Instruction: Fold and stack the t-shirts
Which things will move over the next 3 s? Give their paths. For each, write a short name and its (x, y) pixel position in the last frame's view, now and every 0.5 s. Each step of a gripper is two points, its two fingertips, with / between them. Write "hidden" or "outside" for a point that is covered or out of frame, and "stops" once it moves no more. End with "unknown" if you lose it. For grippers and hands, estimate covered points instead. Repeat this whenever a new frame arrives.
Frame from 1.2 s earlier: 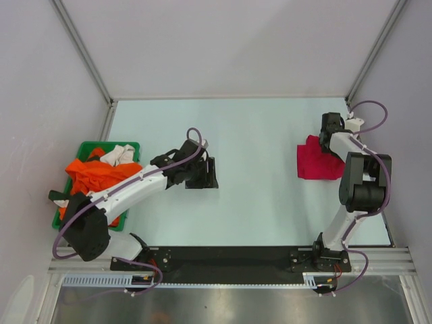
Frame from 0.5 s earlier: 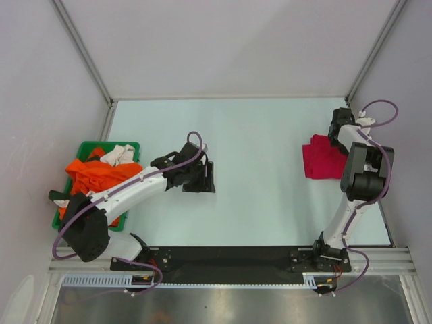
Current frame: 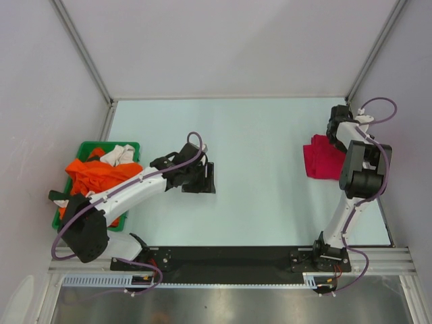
robot's right gripper: (349, 152)/(364, 160) (316, 124)/(316, 124) (291, 154)/(291, 154) (297, 161)/(297, 161) (308, 166)/(308, 166) (313, 168)/(313, 168) (264, 129)/(282, 132)

